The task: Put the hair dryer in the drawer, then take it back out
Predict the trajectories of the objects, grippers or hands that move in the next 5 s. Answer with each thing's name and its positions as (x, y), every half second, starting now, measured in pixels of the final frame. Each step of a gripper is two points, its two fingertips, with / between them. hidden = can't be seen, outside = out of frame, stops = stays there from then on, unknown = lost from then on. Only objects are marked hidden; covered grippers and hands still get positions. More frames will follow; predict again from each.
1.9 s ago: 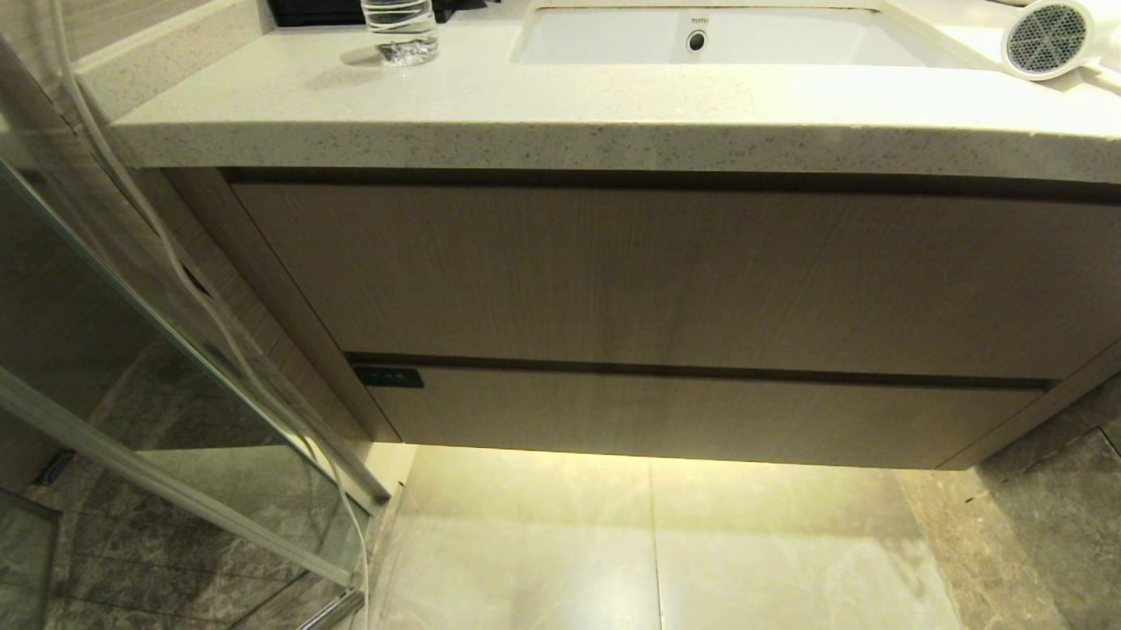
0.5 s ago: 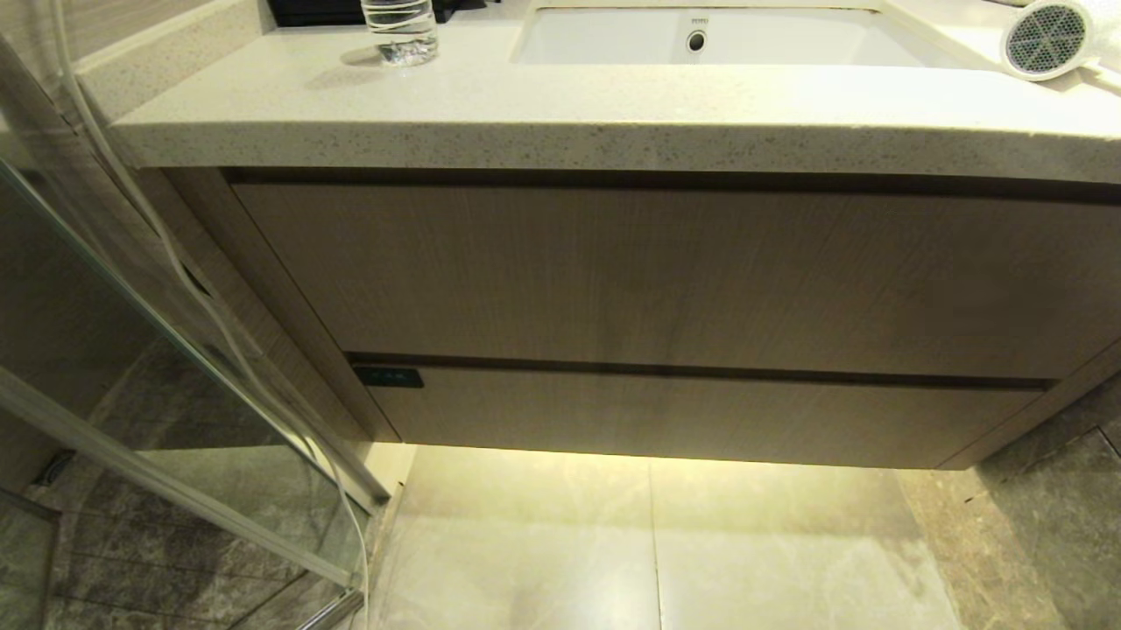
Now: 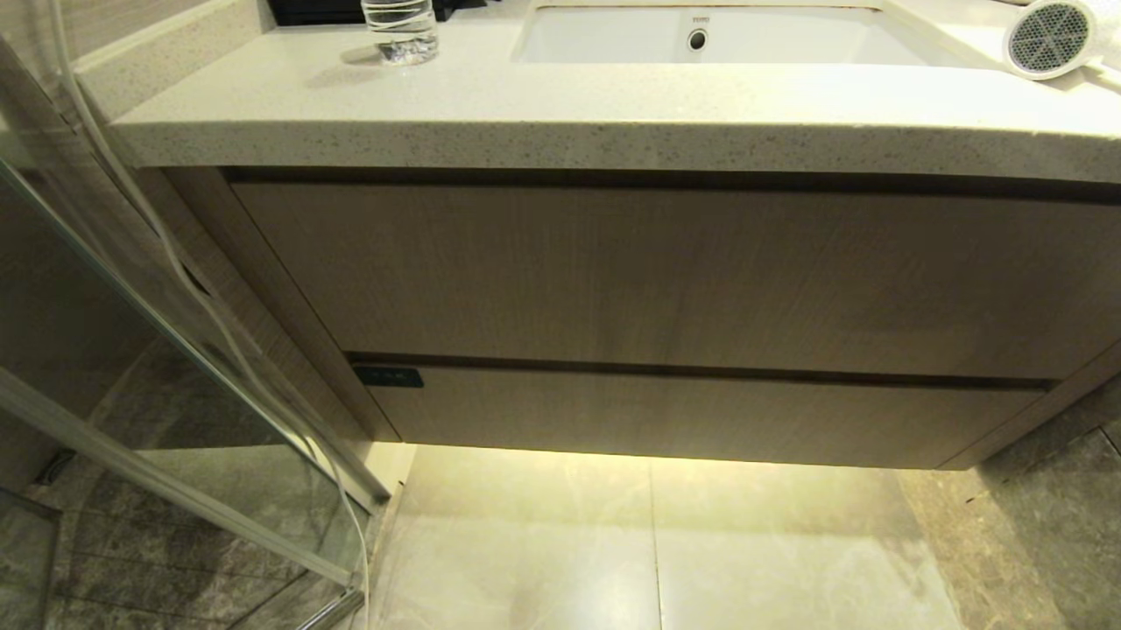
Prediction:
robot's right gripper: outside outside (948, 554)/(946, 550) (800, 467)/(800, 465) (771, 470)/(770, 468) (751, 459)/(751, 457) (721, 438)/(721, 436) (714, 450)/(718, 420) (702, 448)/(712, 390) (691, 435)/(708, 370) (685, 430)/(702, 365)

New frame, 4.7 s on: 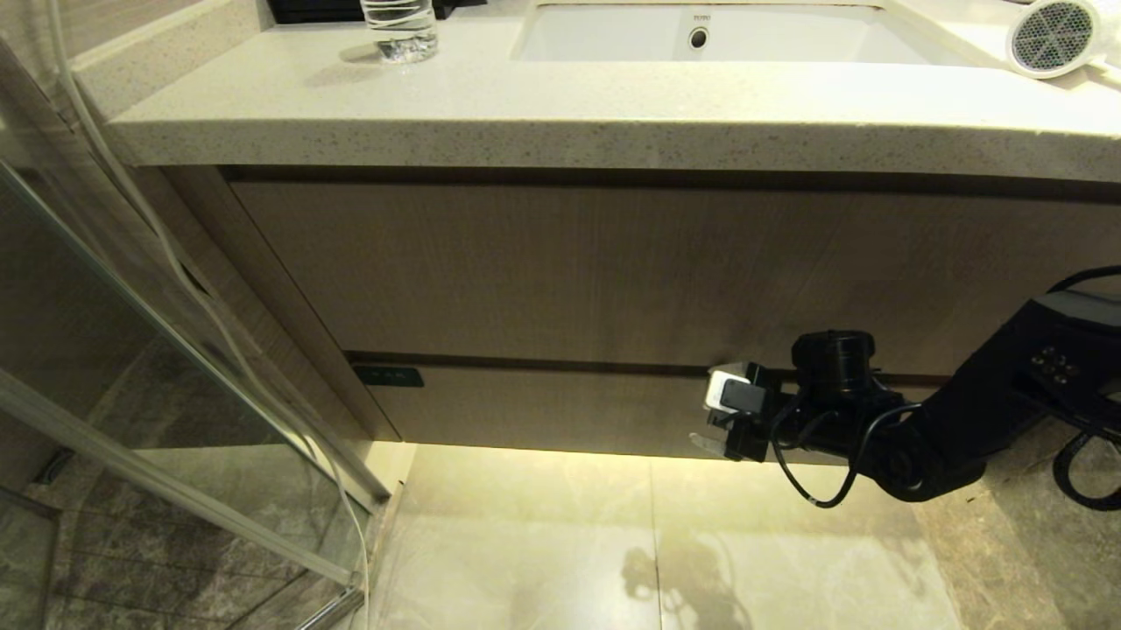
wooden drawer: (694, 413) (694, 413) (694, 413) (694, 416) (694, 434) (694, 464) (694, 493) (694, 528) stops
robot's right gripper: (689, 435)/(706, 369) (684, 429)/(701, 365) (684, 440)/(700, 375) (688, 469)/(701, 400) (704, 491)/(713, 419) (743, 487)/(749, 406) (923, 538)/(917, 426) outside outside outside outside

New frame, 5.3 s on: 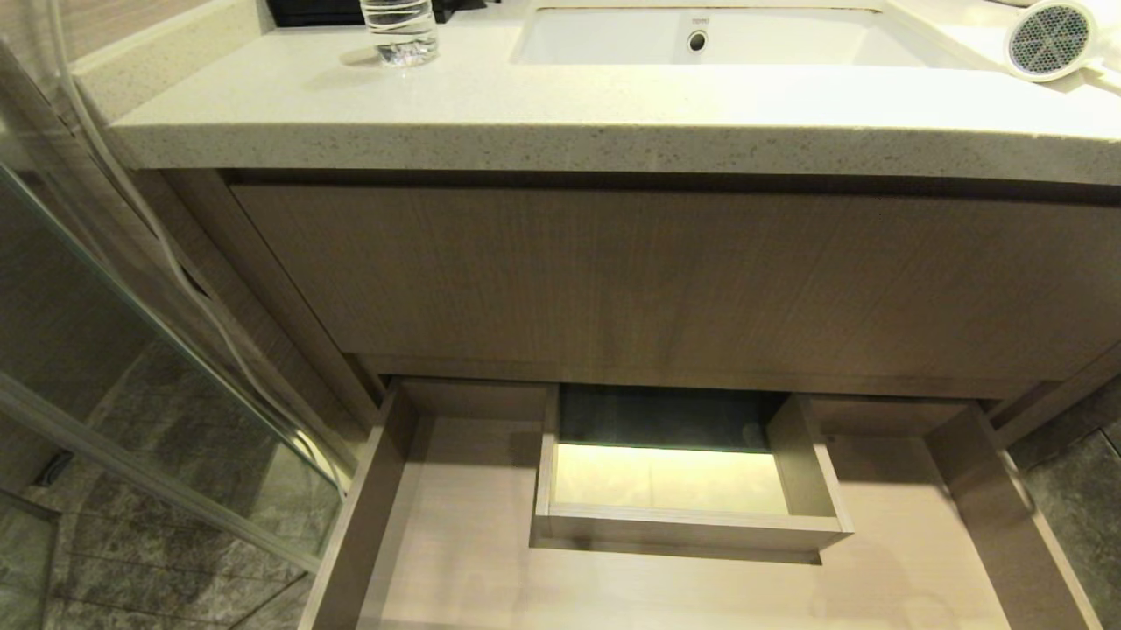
wooden drawer: (694, 532) (694, 532) (694, 532) (694, 532) (694, 532) (693, 534) (692, 535) (685, 549) (677, 562) (672, 570) (666, 577)
white hair dryer: (1079, 42) (1079, 42) (1079, 42) (1079, 42) (1079, 42) (1076, 51) (1072, 61) (1042, 138) (1005, 205) (977, 249) (951, 290)

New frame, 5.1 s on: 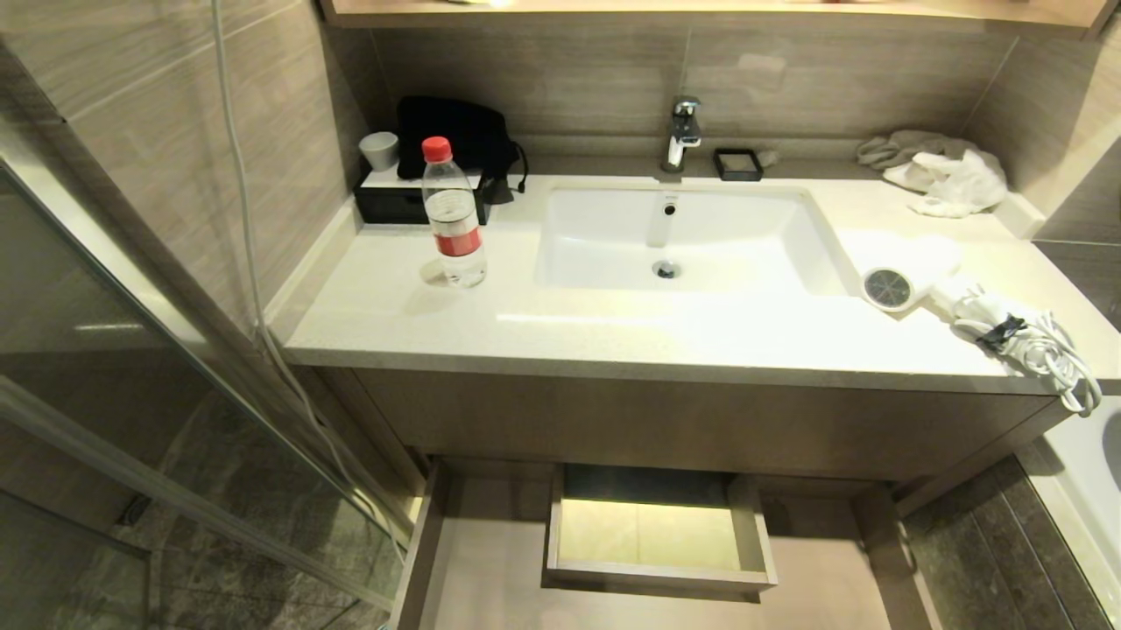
wooden drawer: (666, 578) (666, 579) (671, 597) (676, 623) stops
white hair dryer: (948, 296) (949, 297) (969, 320) (1006, 363) (1039, 399) stops
robot's right gripper: outside outside outside outside outside outside outside outside outside outside (1090, 447)/outside

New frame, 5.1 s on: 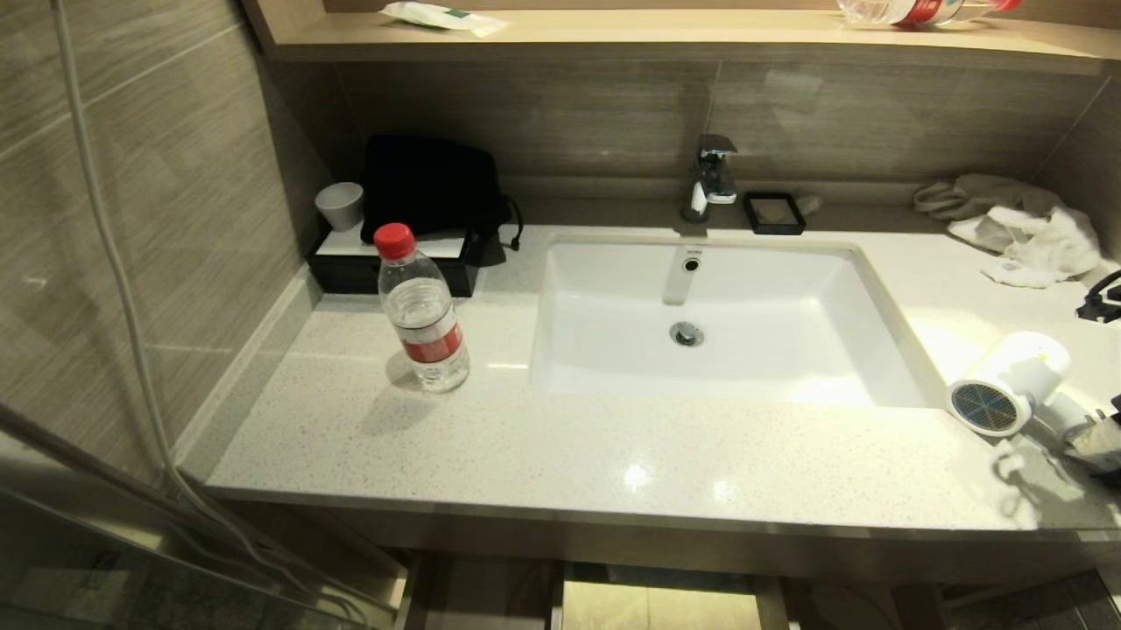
wooden drawer: (680, 628) (680, 628) (680, 628) (680, 628) (680, 628) (680, 628) (680, 628) (680, 628) (680, 628) (676, 625) (672, 607)
white hair dryer: (1039, 399) (1039, 399) (1039, 399) (1039, 399) (1042, 399) (1057, 383) (1081, 357) (1097, 415) (1107, 553) (1110, 605) (1108, 611)
robot's right gripper: (1077, 447)/outside (1046, 445)/(1111, 406) (1023, 445)/(1081, 404) (1013, 437)/(1071, 397) (1029, 437)/(1056, 414) (1043, 407)/(1064, 390) (1088, 393)/(1115, 376) outside outside outside outside

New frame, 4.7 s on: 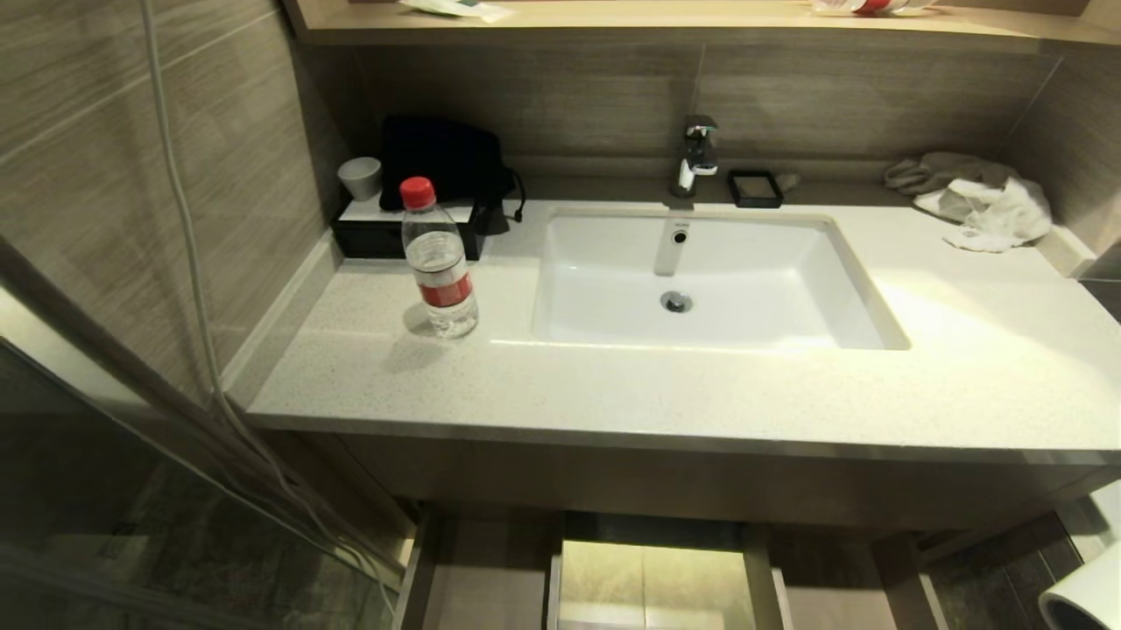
wooden drawer: (674, 619) (669, 595) (666, 577) (666, 577) (667, 576) (669, 574) (673, 569) (679, 562) (685, 550) (693, 534) (696, 527)

